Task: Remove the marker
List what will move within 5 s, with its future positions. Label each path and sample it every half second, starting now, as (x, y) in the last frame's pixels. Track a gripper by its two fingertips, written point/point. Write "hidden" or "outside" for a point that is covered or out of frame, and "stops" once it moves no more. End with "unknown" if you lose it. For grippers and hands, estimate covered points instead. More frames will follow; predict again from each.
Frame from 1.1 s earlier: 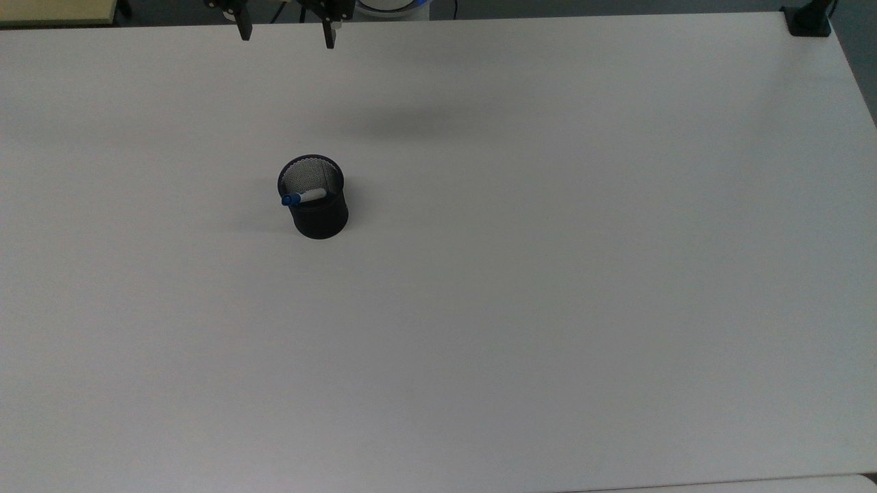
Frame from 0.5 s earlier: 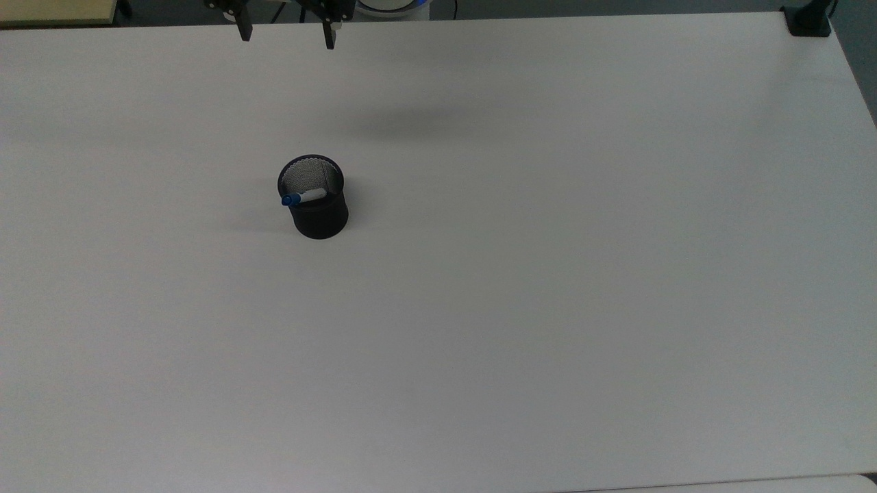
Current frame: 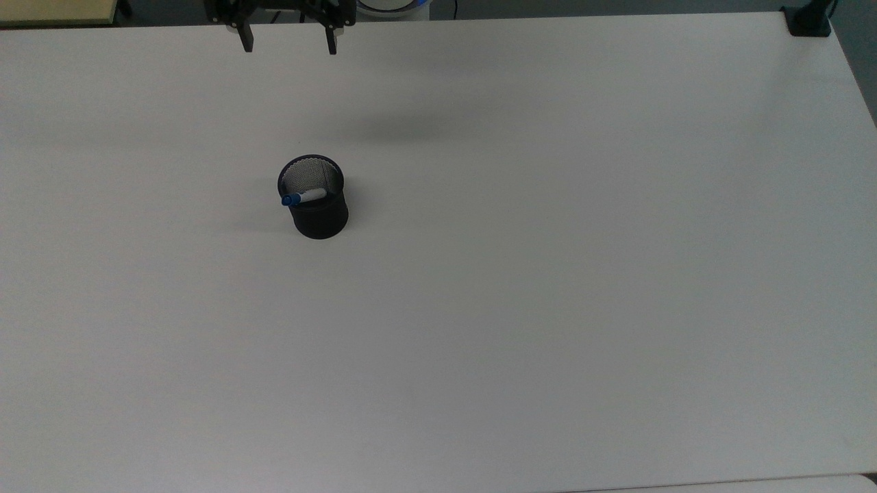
white marker with blue cap: (307, 197) (307, 197) (307, 197) (307, 197) (307, 197) (295, 191) (280, 146) (333, 111) (406, 168) (429, 200) (441, 201)
black mesh pen cup: (314, 197) (314, 197) (314, 197) (314, 197) (314, 197) (292, 192) stops
gripper: (254, 47)/(330, 50) (288, 124)/(360, 117) (289, 150)/(358, 151) (263, 174)/(322, 183) (265, 196)/(309, 205) (278, 204)/(290, 207) (258, 152)/(271, 155) (321, 121)/(334, 122) (406, 196)/(417, 196) (418, 224)/(440, 225) (393, 207)/(455, 210)

